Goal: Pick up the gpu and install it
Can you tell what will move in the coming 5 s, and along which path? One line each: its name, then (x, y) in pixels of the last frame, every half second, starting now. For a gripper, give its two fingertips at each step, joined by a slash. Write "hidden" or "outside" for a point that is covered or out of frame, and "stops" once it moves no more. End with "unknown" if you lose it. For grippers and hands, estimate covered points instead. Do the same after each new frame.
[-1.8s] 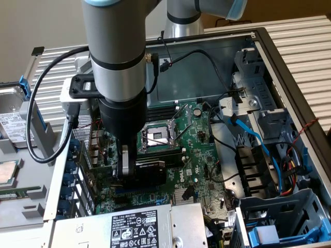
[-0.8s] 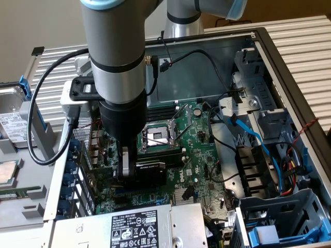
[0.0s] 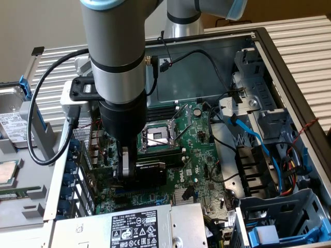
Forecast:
black two-finger gripper: (127, 181)/(126, 176) (127, 181)/(126, 176) (127, 181)/(126, 176) (127, 181)/(126, 176) (127, 183)/(126, 175) (127, 185)/(126, 173) (128, 188)/(125, 170) (127, 185)/(124, 164) (126, 181)/(123, 158) (125, 177)/(121, 151) (124, 173)/(120, 144)

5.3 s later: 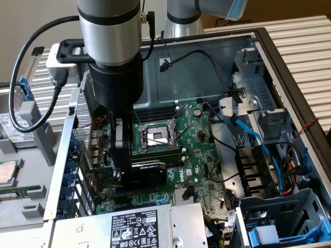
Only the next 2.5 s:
black two-finger gripper: (123, 170)/(119, 139) (123, 170)/(119, 139) (123, 170)/(119, 139) (123, 170)/(119, 139) (122, 163)/(120, 145) (121, 154)/(121, 151)

